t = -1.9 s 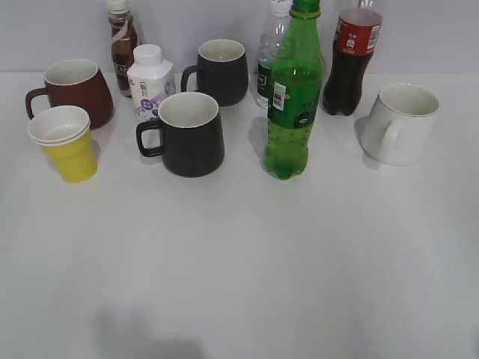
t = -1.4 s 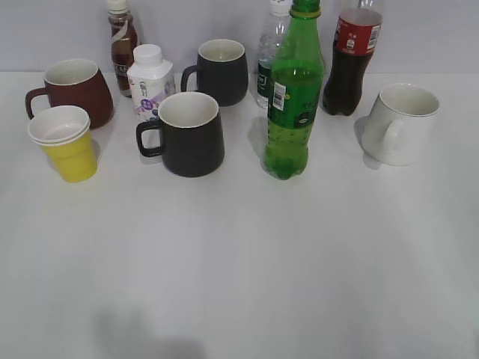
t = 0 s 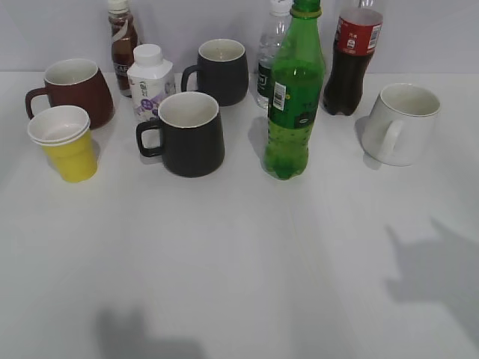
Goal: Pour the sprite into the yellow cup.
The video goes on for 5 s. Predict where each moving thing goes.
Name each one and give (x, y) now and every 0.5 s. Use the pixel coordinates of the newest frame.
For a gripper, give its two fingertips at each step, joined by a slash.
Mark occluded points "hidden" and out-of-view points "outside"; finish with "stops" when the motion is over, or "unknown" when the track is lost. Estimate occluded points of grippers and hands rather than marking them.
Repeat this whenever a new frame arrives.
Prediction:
yellow paper cup: (66, 142) (66, 142) (66, 142) (66, 142) (66, 142) (66, 142) (72, 141) (79, 141) (90, 145) (100, 155) (113, 174)
green Sprite bottle: (293, 94) (293, 94) (293, 94) (293, 94) (293, 94) (293, 94) (294, 94) (295, 94) (295, 92) (293, 89) (282, 85)
robot's left gripper: outside outside outside/(3, 175) (5, 160)/(52, 170) (39, 160)/(83, 170) (63, 141)/(102, 150) (74, 143)/(103, 150) (82, 144)/(108, 152) (89, 145)/(114, 154) (107, 155)/(130, 168) (129, 174)/(147, 194)
robot's right gripper: outside (434, 140)/(475, 126) (386, 141)/(426, 129) (379, 97)/(419, 91) (384, 78)/(426, 68) (322, 108)/(368, 90) (281, 112)/(326, 95) (266, 100)/(308, 85) (270, 95)/(298, 87) (267, 95)/(294, 85) (256, 92)/(281, 70)

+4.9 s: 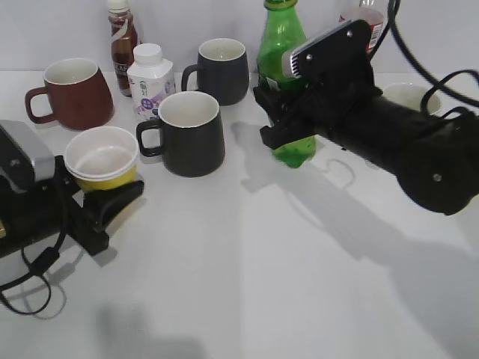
yellow paper cup: (106, 169) (136, 191) (186, 185) (188, 194) (190, 203) (192, 211) (193, 215) (194, 219) stops
green Sprite bottle: (287, 85) (267, 85) (265, 97) (265, 103) (264, 108) (264, 113) stops
robot's left gripper: (121, 168)/(140, 188) (156, 191)/(171, 215) (206, 185)/(220, 212) (201, 196)/(215, 222) (204, 204)/(217, 232) (205, 209)/(218, 238) (207, 215)/(219, 245) (208, 218)/(219, 249) stops
robot's right gripper: (261, 91)/(287, 72) (245, 102)/(263, 71) (246, 111)/(255, 75) (250, 113)/(253, 78) (253, 115)/(251, 80) (255, 117)/(251, 84) stops

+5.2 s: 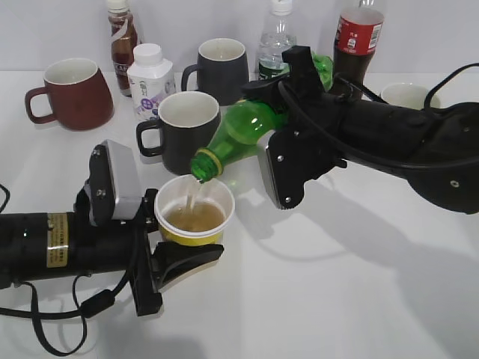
yellow paper cup: (194, 220) (194, 220) (194, 218) (165, 163) (120, 117) (60, 95) (62, 106) (83, 122) (88, 129) stops
green Sprite bottle: (264, 114) (264, 114) (265, 113) (271, 83) (283, 67) (298, 74) (298, 80) (298, 79) (298, 79) (287, 84) (286, 87)
robot's left gripper: (208, 219)/(218, 250) (208, 219)/(218, 250) (207, 217)/(218, 247) (194, 170)/(211, 194) (133, 111)/(158, 124) (56, 95)/(84, 102) (74, 119)/(99, 124) (92, 129)/(114, 134) (92, 133)/(123, 139) (84, 139)/(119, 147) (64, 150)/(102, 158)
robot's right gripper: (257, 118)/(249, 87) (257, 117)/(249, 86) (256, 117)/(250, 85) (247, 106)/(255, 70) (273, 66)/(299, 41) (271, 80)/(299, 67) (271, 81)/(299, 69) (271, 80)/(299, 68) (271, 79)/(299, 67) (261, 88)/(288, 77) (255, 93)/(291, 80)

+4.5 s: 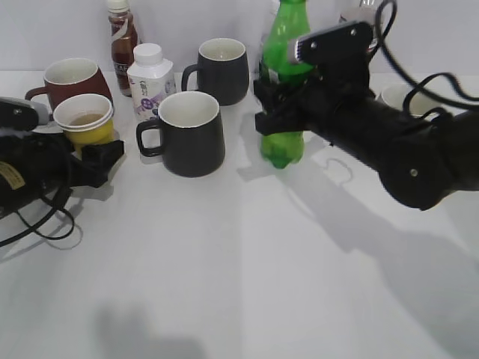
robot's left gripper: (84, 139)/(120, 147) (65, 149)/(103, 157) (43, 180)/(83, 186) (8, 206)/(50, 202) outside/(2, 218) outside stops
robot's right gripper: (261, 86)/(288, 76) (255, 94)/(291, 80) (261, 110)/(300, 97) (272, 141)/(311, 130) (293, 191)/(334, 182) (374, 262)/(417, 237) outside outside stops

